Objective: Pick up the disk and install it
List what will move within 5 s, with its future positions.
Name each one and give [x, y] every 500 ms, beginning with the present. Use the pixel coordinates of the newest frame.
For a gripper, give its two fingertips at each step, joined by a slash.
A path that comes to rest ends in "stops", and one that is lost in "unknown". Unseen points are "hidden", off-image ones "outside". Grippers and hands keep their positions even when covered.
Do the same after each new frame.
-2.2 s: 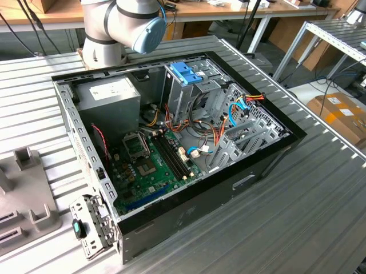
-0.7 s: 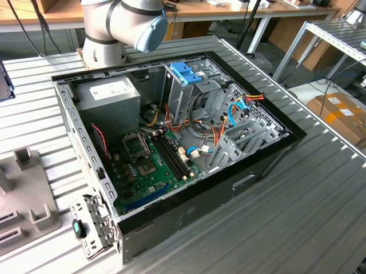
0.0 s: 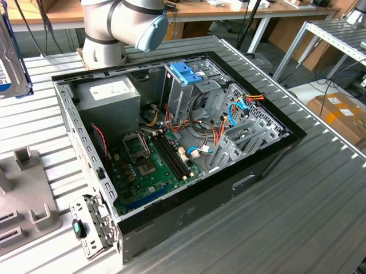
hard disk in blue caddy: [0, 55] [0, 55] [0, 55] [1, 53] [19, 51] [34, 49] [52, 47] [72, 45] [86, 43] [99, 42] [110, 40]
gripper: outside outside outside outside [4, 20]/[8, 29] [25, 19]/[29, 27] [47, 18]/[51, 25] [74, 16]/[79, 23] [88, 15]/[94, 22] [98, 14]/[104, 21] [111, 13]/[117, 20]

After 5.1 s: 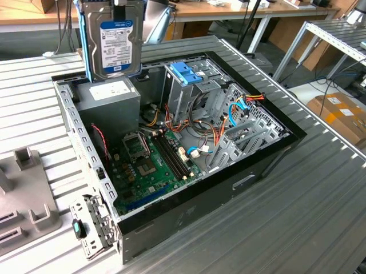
hard disk in blue caddy: [113, 40] [124, 39] [136, 38] [147, 36] [158, 35] [168, 34] [178, 33] [187, 32] [195, 30] [202, 30] [205, 31]
gripper: [113, 13]/[119, 20] [126, 12]/[132, 19] [138, 12]/[144, 18] [149, 11]/[155, 17] [159, 10]/[166, 16] [174, 9]/[181, 15] [182, 8]/[189, 14] [192, 8]/[199, 13] [199, 7]/[205, 13] [206, 7]/[213, 12] [209, 8]/[216, 13]

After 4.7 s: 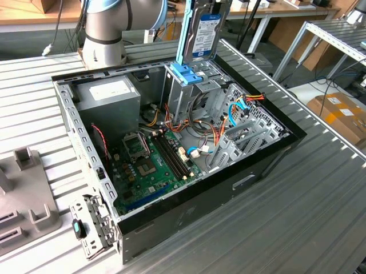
hard disk in blue caddy: [203, 30] [207, 32] [210, 35] [212, 36] [215, 38] [217, 40] [219, 41] [219, 42] [220, 42] [222, 44] [224, 46]
gripper: [207, 7]/[214, 12] [211, 9]/[218, 14] [214, 12]/[222, 17] [218, 15]/[225, 20] [220, 17]/[228, 22] [222, 18]/[230, 24] [224, 18]/[231, 24] [224, 18]/[232, 24] [224, 18]/[232, 24] [227, 20]/[235, 26] [230, 23]/[238, 29]

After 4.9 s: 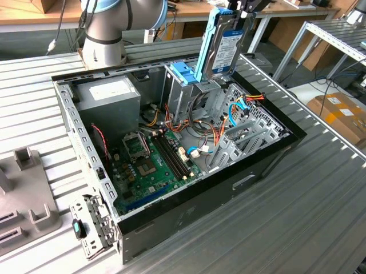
hard disk in blue caddy: [224, 46] [227, 49] [231, 52] [234, 55] [238, 58] [241, 61] [247, 67] [254, 72] [260, 78] [263, 81] [266, 84]
gripper: [229, 22]/[237, 28] [233, 25]/[241, 31] [237, 27]/[245, 34] [240, 30]/[249, 37] [244, 33]/[253, 40] [249, 37]/[258, 44] [255, 42]/[265, 49] [262, 47]/[272, 54] [269, 52]/[279, 60] [274, 56]/[285, 64] [279, 60]/[290, 68]

